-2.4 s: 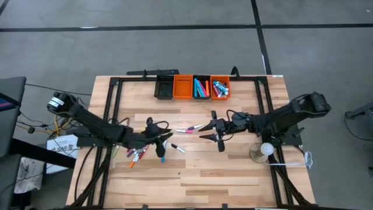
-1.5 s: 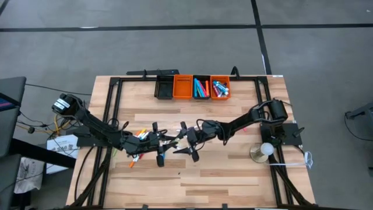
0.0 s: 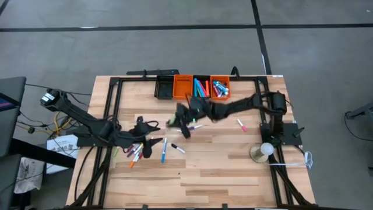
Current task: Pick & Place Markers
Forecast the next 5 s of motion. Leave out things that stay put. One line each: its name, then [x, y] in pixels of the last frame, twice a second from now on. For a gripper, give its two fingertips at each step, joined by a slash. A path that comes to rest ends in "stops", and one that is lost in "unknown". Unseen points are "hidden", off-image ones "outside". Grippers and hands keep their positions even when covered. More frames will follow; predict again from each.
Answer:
pale yellow marker: [172, 120] [179, 96] hidden hidden hidden [204, 88] stops
robot's right gripper: [166, 125]/[166, 123] [189, 85]/[190, 83] [200, 82]/[201, 80] [201, 89]/[203, 88] [205, 92]/[208, 88] [222, 100]/[225, 95] [231, 116]/[234, 111] [239, 124]/[242, 120] [241, 128]/[244, 123] [237, 126]/[238, 125] [218, 122]/[219, 121]

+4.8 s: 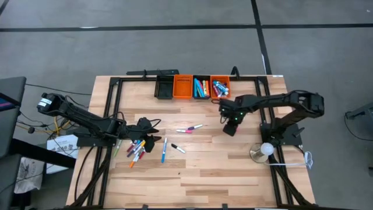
pink-capped marker: [235, 123] hidden hidden hidden [184, 90] stops
robot's right gripper: [230, 127]/[231, 127] [200, 113]/[200, 112] [180, 92]/[180, 91] [183, 87]/[185, 84] [186, 108]/[187, 105] [180, 128]/[180, 124] [181, 122]/[182, 119] [185, 127]/[185, 123] [181, 134]/[181, 130] [182, 131]/[182, 127] [183, 130]/[184, 128]

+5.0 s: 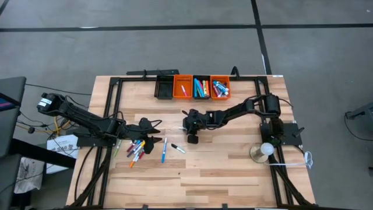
pink-capped marker: [186, 130] [173, 125] [166, 124] [166, 124] [166, 124] [166, 124] hidden hidden hidden hidden [181, 92]
robot's right gripper: [183, 130]/[184, 128] [177, 121]/[177, 121] [175, 105]/[175, 104] [165, 123]/[166, 120] [165, 125]/[166, 122] [168, 123]/[169, 122] [172, 114]/[172, 113] [183, 85]/[184, 84] [184, 86]/[185, 85] [183, 87]/[185, 84] [189, 103]/[191, 99]

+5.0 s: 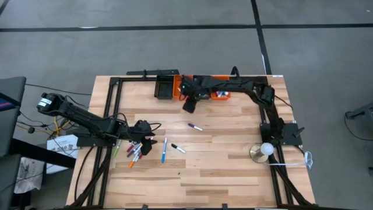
purple-capped marker: [195, 127] [195, 127] [195, 127] [195, 127] [195, 127] [196, 127] [192, 115] [185, 99] hidden hidden [182, 95]
robot's right gripper: [189, 103]/[191, 99] [188, 114]/[189, 110] [194, 123]/[195, 120] [192, 125]/[193, 121] [192, 128]/[193, 122] [193, 128]/[194, 124] [189, 122]/[190, 120] [177, 87]/[178, 86] [177, 86]/[179, 84] [177, 89]/[181, 84] [174, 130]/[175, 124]

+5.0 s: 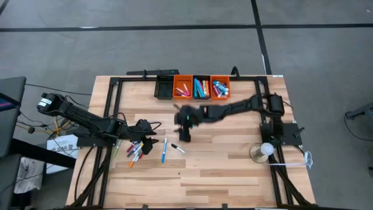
black-capped marker: [178, 148] [178, 148] [178, 148] [178, 148] [179, 146] [180, 131] [182, 99] [185, 82] hidden hidden hidden
robot's right gripper: [174, 130]/[175, 124] [176, 143]/[177, 138] [175, 149]/[177, 140] [175, 151]/[177, 143] [177, 146]/[177, 145] [176, 134]/[176, 133] [178, 95]/[179, 94] [178, 83]/[179, 82] stops

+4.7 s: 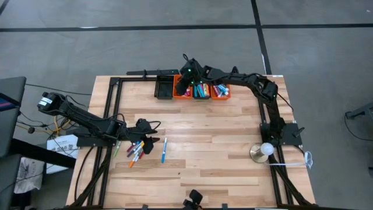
white marker: hidden hidden hidden hidden hidden hidden hidden hidden [153, 132] hidden [174, 124]
robot's left gripper: [158, 133]/[160, 139] [148, 133]/[152, 138] [142, 127]/[147, 132] [141, 127]/[146, 131] [142, 127]/[146, 131] [144, 129]/[146, 129] [147, 128]/[148, 128] [155, 123]/[156, 123] [173, 118]/[173, 119] [180, 117]/[181, 118] [181, 116]/[181, 118]
robot's right gripper: [177, 84]/[180, 81] [182, 85]/[184, 81] [195, 105]/[197, 100] [193, 124]/[194, 118] [188, 135]/[188, 130] [187, 137]/[187, 132] [186, 137]/[187, 131] [184, 136]/[184, 131] [183, 144]/[182, 139] [180, 134]/[179, 125] [176, 126]/[176, 117]

